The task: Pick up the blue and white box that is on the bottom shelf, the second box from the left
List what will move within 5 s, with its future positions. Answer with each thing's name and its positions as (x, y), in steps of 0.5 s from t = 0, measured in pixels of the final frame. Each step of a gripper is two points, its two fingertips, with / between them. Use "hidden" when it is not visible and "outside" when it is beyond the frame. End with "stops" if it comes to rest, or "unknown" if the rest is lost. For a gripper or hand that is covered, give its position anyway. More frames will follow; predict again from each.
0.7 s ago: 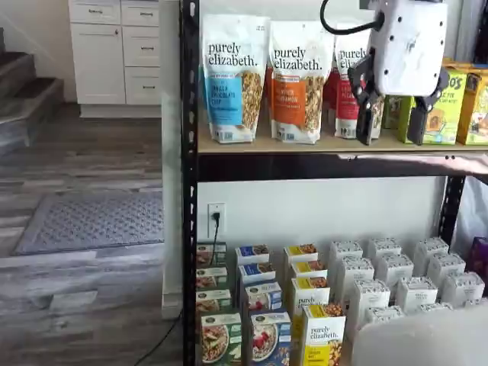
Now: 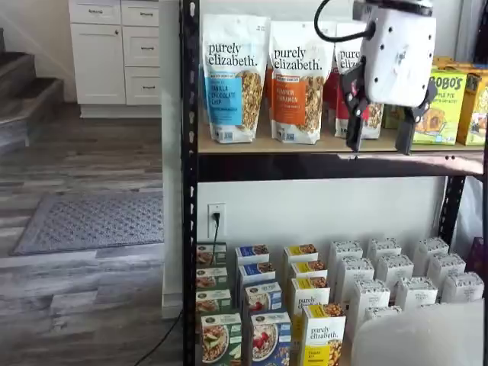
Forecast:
robot gripper: (355, 151)/(406, 154) (336, 185)/(384, 187) (317, 216)/(362, 217) (302, 243)/(344, 241) (291, 266)/(331, 264) (282, 290)/(321, 287) (273, 307)/(311, 305) (265, 314)/(302, 312) (261, 313)/(298, 311) (260, 317)/(296, 315) (261, 325)/(295, 321)

